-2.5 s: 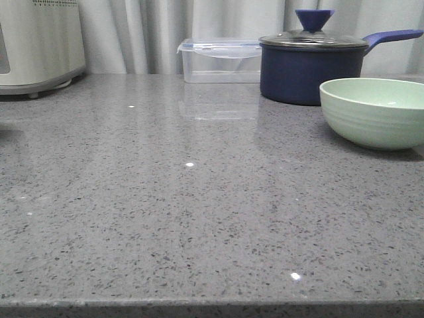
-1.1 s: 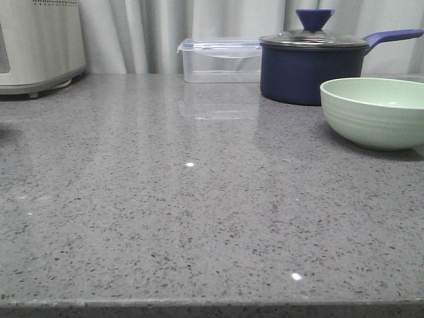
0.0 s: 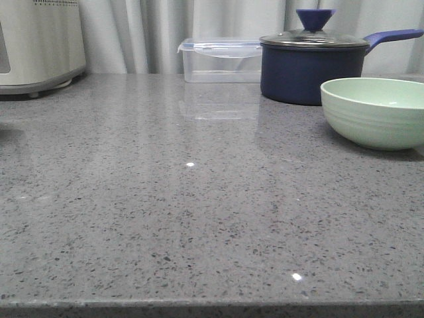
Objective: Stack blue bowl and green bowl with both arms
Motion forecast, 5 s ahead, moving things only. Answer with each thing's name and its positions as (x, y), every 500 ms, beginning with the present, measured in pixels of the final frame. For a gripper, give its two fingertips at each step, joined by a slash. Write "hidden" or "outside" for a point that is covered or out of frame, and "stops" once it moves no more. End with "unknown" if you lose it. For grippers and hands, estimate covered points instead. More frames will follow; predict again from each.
green bowl: (382, 113) (382, 113) (382, 113) (382, 113) (335, 101) (288, 88) (214, 103) (214, 107) (214, 110) (213, 113) (211, 113)
robot's right gripper: outside outside outside outside outside (378, 46)/(381, 47) (263, 82)/(266, 82) (257, 87)/(269, 89) (280, 57)/(285, 58) (292, 101)/(292, 101) (274, 123)/(274, 123)

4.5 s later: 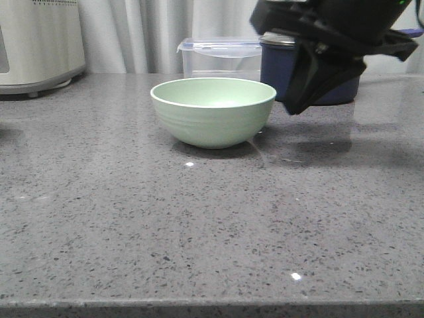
blue bowl: hidden hidden hidden hidden hidden hidden hidden (151, 39) (200, 59) (204, 73) (208, 86)
robot's left gripper: outside outside outside outside outside outside outside outside (168, 2)/(171, 1) (177, 23)/(180, 22) (171, 25)/(191, 18)
robot's right gripper: (292, 101)/(292, 101) (274, 123)/(274, 123) stops

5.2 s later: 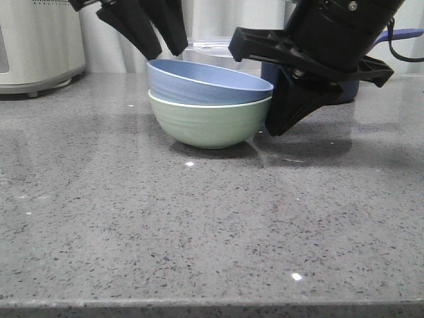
robot's left gripper: (170, 24)/(190, 18) outside outside outside outside outside outside outside outside outside outside
robot's right gripper: (274, 123)/(274, 123) (283, 128)/(283, 128) (317, 66)/(317, 66) outside outside outside stops

